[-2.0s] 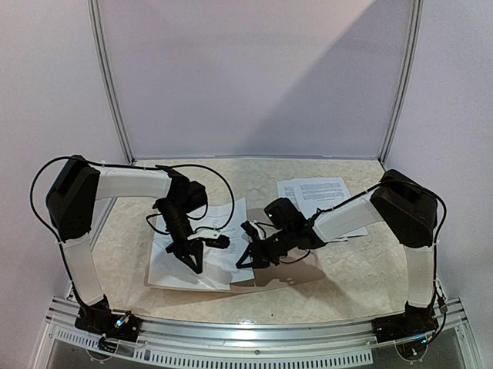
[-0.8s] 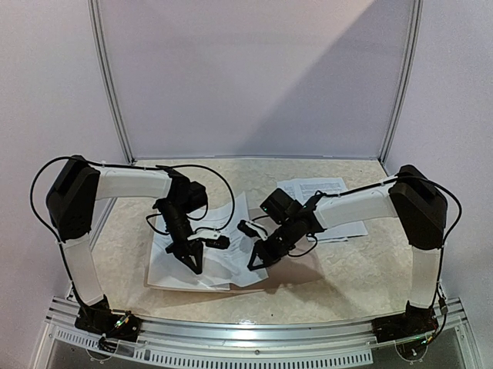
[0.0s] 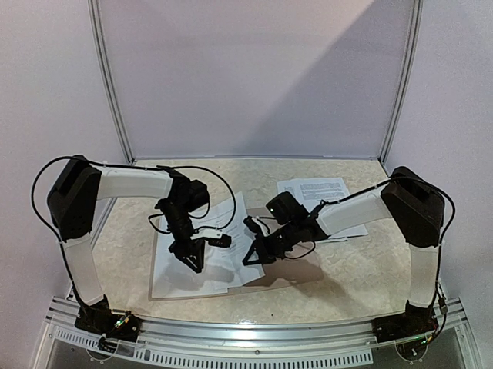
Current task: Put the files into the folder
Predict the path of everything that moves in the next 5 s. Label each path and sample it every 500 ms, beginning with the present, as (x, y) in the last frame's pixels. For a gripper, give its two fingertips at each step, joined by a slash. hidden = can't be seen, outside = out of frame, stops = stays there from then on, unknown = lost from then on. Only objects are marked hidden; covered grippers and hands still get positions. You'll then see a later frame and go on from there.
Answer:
white sheet with printed list: (219, 244) (216, 244) (208, 245) (200, 248) (198, 251) (196, 248) (187, 248) (187, 252) (192, 253) (196, 255) (199, 257)
robot's left gripper: (201, 269)/(199, 273) (196, 262)/(192, 272) (144, 270)/(143, 278) (145, 272)/(146, 278) (147, 273)/(148, 279) (147, 278)/(148, 283) stops
robot's right gripper: (244, 263)/(245, 263) (241, 266)/(241, 266) (232, 268)/(233, 268) (222, 272)/(222, 272) (216, 272)/(220, 273) (218, 268)/(218, 268) (206, 269)/(206, 269) (209, 273)/(209, 273) (207, 271)/(217, 273) (225, 271)/(235, 272) (234, 271)/(248, 270)

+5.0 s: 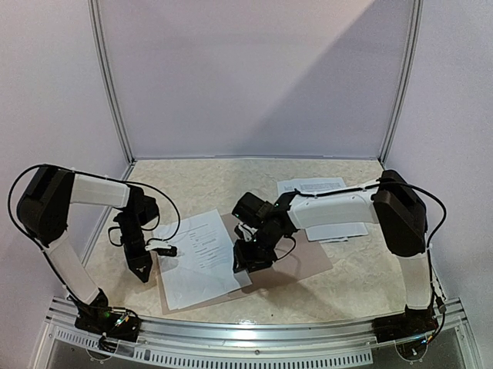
white sheet with printed list: (200, 258) (195, 256) (192, 257) (190, 257) (189, 256) (188, 256) stops
robot's right gripper: (235, 270)/(249, 270) (239, 275)/(241, 275) (232, 281)/(233, 281) (223, 285)/(226, 285) (230, 270)/(239, 269) (222, 274)/(225, 274) (214, 277)/(214, 277) (213, 275)/(221, 275) (215, 252)/(226, 252) (218, 258)/(219, 258) (216, 259)/(216, 259)

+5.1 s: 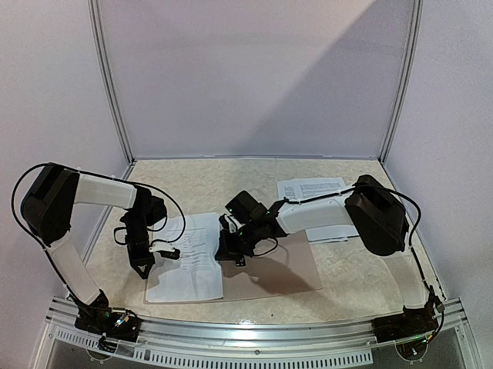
robot's left gripper: (146, 277)/(146, 278) (145, 277)/(146, 278) (153, 232)/(154, 240) (196, 210)/(200, 217) (202, 210)/(206, 214) (208, 214)/(210, 216) (208, 223)/(209, 223) (206, 224)/(207, 225) (205, 224)/(205, 225) (199, 219)/(202, 222) (196, 202)/(200, 206)
robot's right gripper: (216, 259)/(217, 259) (215, 249)/(222, 249) (256, 216)/(267, 217) (257, 236)/(268, 236) (231, 282)/(239, 273) (217, 307)/(217, 293) (213, 296)/(213, 287) (215, 312)/(213, 295) (211, 305)/(210, 293) (211, 300)/(210, 285) (194, 279)/(198, 263)

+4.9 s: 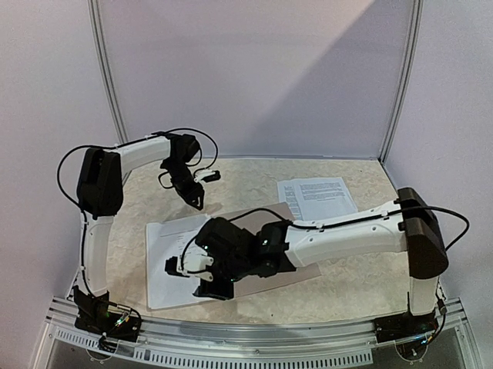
robot's left gripper: (197, 204)/(201, 209) (195, 228)/(197, 232) (197, 250)/(199, 255) (199, 253)/(200, 257) (199, 253)/(200, 257) (199, 253)/(200, 257) (199, 254)/(200, 257) (199, 254)/(200, 257) (199, 254)/(200, 257) (202, 245)/(203, 251) (213, 255)/(215, 259)
robot's right gripper: (197, 293)/(198, 275) (234, 239)/(241, 238) (234, 262)/(239, 262) (234, 261)/(237, 261) (234, 259)/(235, 260) (234, 260)/(236, 261) (235, 261)/(236, 261) (234, 266)/(236, 267) stops

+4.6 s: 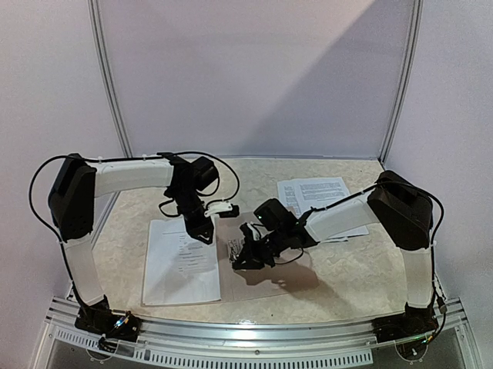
brown folder with metal clip: (224, 256) (223, 253) (222, 251) (221, 249) (219, 247) (218, 246) stops
white sheet with printed list: (182, 260) (183, 262) (184, 265) (185, 267) stops
robot's left gripper: (208, 238)/(210, 244) (213, 255)/(215, 259) (213, 256)/(214, 260) (212, 258)/(214, 262) (212, 258)/(214, 263) (212, 258)/(213, 263) (211, 255)/(213, 260) (211, 250)/(213, 256) (204, 253)/(206, 258) stops
robot's right gripper: (236, 269)/(236, 269) (237, 267)/(238, 267) (240, 260)/(240, 260) (240, 257)/(240, 257) (240, 255)/(241, 255) (241, 254)/(241, 254) stops

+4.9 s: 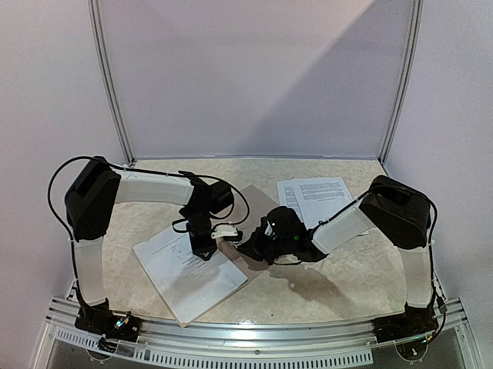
white sheet with printed list: (189, 266) (190, 266) (192, 267) (192, 266) (193, 265) (193, 265) (193, 265) (193, 265) (193, 266) (195, 268) (206, 276)
robot's left gripper: (203, 255)/(205, 262) (204, 253)/(205, 260) (203, 253)/(205, 260) (203, 253)/(205, 260) (204, 252)/(205, 259) (204, 252)/(205, 259) (204, 252)/(205, 259) (204, 252)/(205, 259) (204, 252)/(205, 259) (193, 234)/(196, 241) (162, 212)/(167, 216)
robot's right gripper: (244, 251)/(244, 252) (245, 248)/(245, 248) (244, 246)/(244, 246) (244, 244)/(244, 244) (244, 242)/(245, 242) (261, 231)/(261, 231) (257, 237)/(261, 241) (246, 245)/(249, 248) (242, 240)/(243, 243) (251, 237)/(256, 241) (236, 217)/(251, 218)

